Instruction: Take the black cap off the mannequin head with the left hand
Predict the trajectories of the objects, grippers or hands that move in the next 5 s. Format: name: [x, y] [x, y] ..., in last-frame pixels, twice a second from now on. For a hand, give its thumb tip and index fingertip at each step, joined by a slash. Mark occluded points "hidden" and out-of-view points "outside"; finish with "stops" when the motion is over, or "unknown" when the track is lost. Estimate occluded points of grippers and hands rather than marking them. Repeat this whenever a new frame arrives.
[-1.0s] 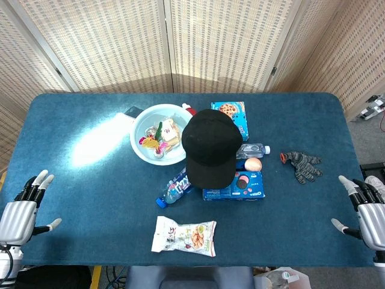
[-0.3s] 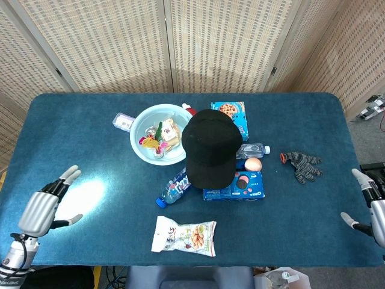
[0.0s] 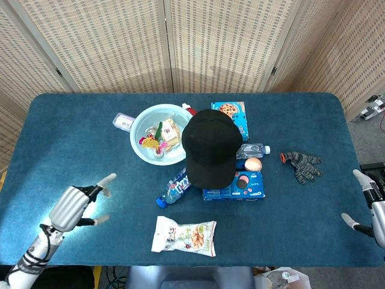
black cap: [212, 148] [212, 148] [212, 148] [212, 148] [212, 148] [213, 148] [212, 148] [214, 146] [215, 131] [211, 118] [192, 105]
left hand: [109, 217]/[115, 175] [148, 210]/[161, 186] [171, 201]/[182, 184] [187, 196]/[197, 181] [196, 190]/[205, 175] [201, 186]/[207, 175] [201, 184]/[207, 174] [204, 179]/[210, 171] [211, 156]/[215, 147] [203, 135]/[206, 125] [175, 106]/[176, 98]
right hand: [342, 214]/[354, 170] [345, 217]/[357, 173] [345, 218]/[358, 174] [349, 219]/[364, 176] [354, 220]/[372, 183] [358, 221]/[377, 181] [358, 220]/[378, 180] [357, 219]/[377, 179] [357, 220]/[377, 179] stops

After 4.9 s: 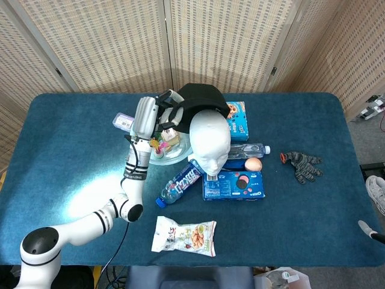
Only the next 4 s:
black cap: [198, 107] [170, 98] [131, 109] [103, 126] [93, 144] [94, 155] [96, 164] [94, 170] [94, 170]
colorful feather shuttlecock: [155, 143] [153, 143] [144, 144] [155, 145] [152, 146] [152, 145] [154, 143] stops
left hand: [182, 109]/[183, 101] [147, 95]/[148, 86] [110, 111]/[111, 102] [79, 127]/[80, 118] [73, 146]/[75, 138] [85, 169]/[87, 162] [94, 192]/[99, 173] [87, 205]/[91, 167] [75, 206]/[72, 165]
right hand: [359, 222]/[378, 181] [358, 222]/[377, 180] [353, 220]/[369, 177] [351, 219]/[365, 175] [349, 219]/[363, 176] [348, 219]/[362, 176] [348, 220]/[362, 176] [347, 220]/[359, 177] [346, 220]/[356, 177]

